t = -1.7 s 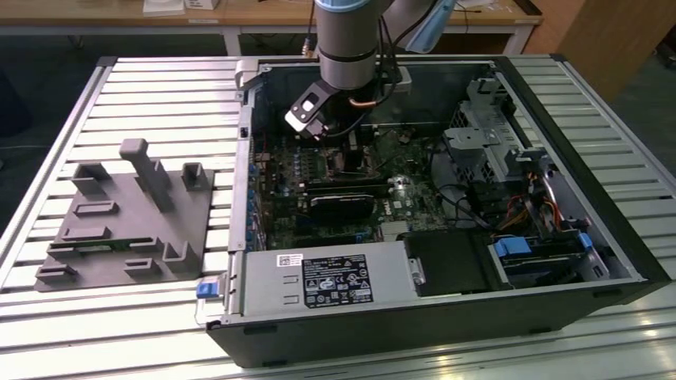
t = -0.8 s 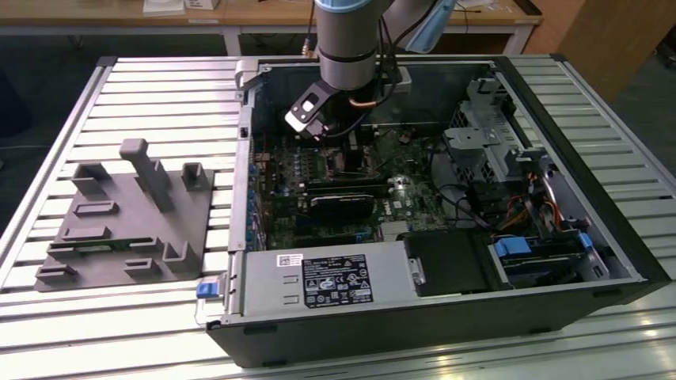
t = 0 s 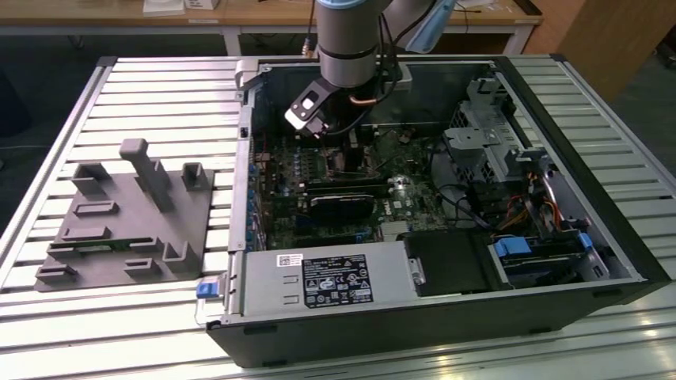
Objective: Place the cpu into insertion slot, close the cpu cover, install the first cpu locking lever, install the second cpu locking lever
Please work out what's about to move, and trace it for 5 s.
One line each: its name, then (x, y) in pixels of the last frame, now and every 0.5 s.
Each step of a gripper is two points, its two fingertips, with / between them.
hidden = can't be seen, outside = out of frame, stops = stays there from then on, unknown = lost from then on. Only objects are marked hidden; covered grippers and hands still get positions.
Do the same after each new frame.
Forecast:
gripper: (351, 177)/(348, 156) (352, 172)/(348, 152) (352, 169)/(348, 148) (353, 169)/(349, 147) (352, 167)/(349, 149) (351, 164)/(350, 154) (351, 159)/(350, 158) (351, 159)/(351, 159) (351, 162)/(351, 161) stops

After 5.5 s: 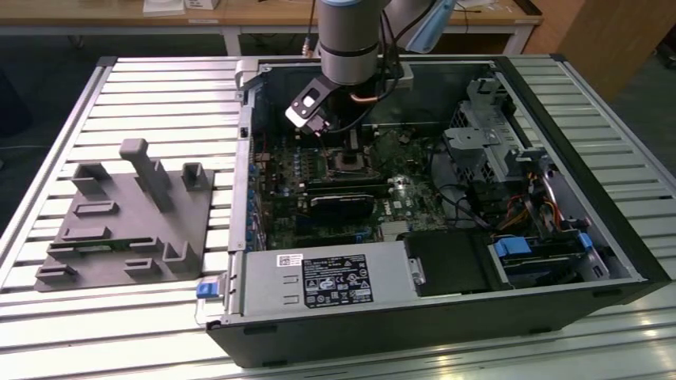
gripper: (350, 166)/(350, 165) (350, 166)/(350, 165) (350, 166)/(350, 165) (351, 163)/(351, 163) (351, 158)/(351, 158) (352, 151)/(352, 151) (353, 145)/(353, 145) stops

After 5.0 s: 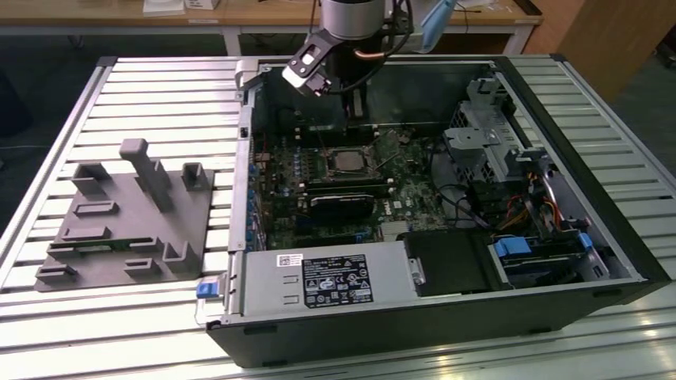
gripper: (353, 141)/(353, 141) (353, 141)/(353, 140) (356, 140)/(356, 140) (359, 140)/(359, 140) (362, 140)/(362, 140) (367, 140)/(367, 140) (373, 140)/(373, 139) (382, 139)/(382, 139) (392, 139)/(392, 138) (401, 138)/(401, 138) (408, 138)/(408, 138)

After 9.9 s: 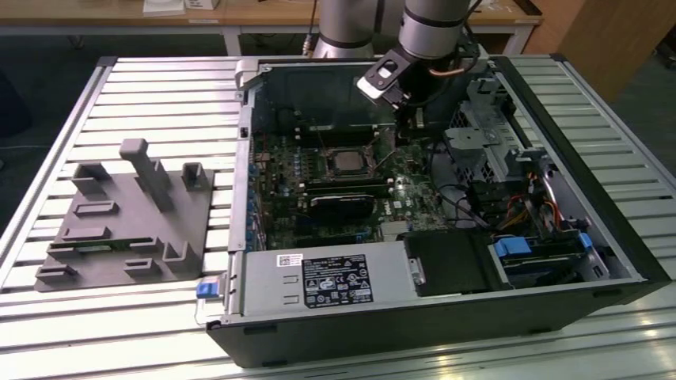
metal CPU socket cover: (383, 148) (380, 146) (377, 145) (375, 145) (374, 145) (371, 144) (367, 144) (361, 145) (357, 149) (354, 153) (351, 158)
gripper: (397, 149)/(397, 149) (393, 150)/(392, 150) (388, 150)/(388, 150) (385, 150)/(385, 150) (385, 150)/(385, 150) (382, 150)/(382, 150) (379, 150)/(379, 150) (377, 151)/(376, 150) (374, 151)/(373, 151) (370, 152)/(370, 151) (368, 152)/(368, 152)

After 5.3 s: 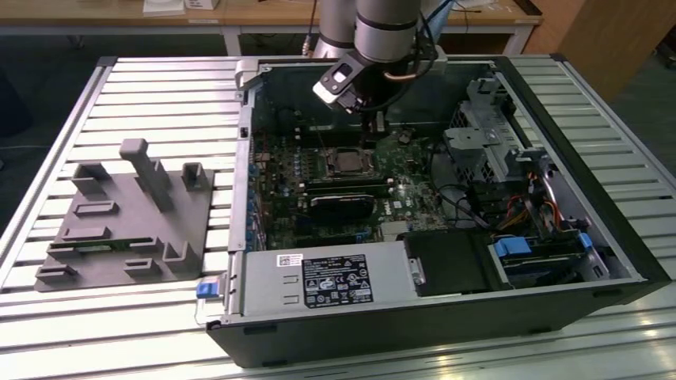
gripper: (367, 153)/(367, 152) (367, 153)/(367, 153) (365, 154)/(365, 153) (360, 155)/(360, 154) (359, 156)/(359, 156) (358, 159)/(358, 158) stops

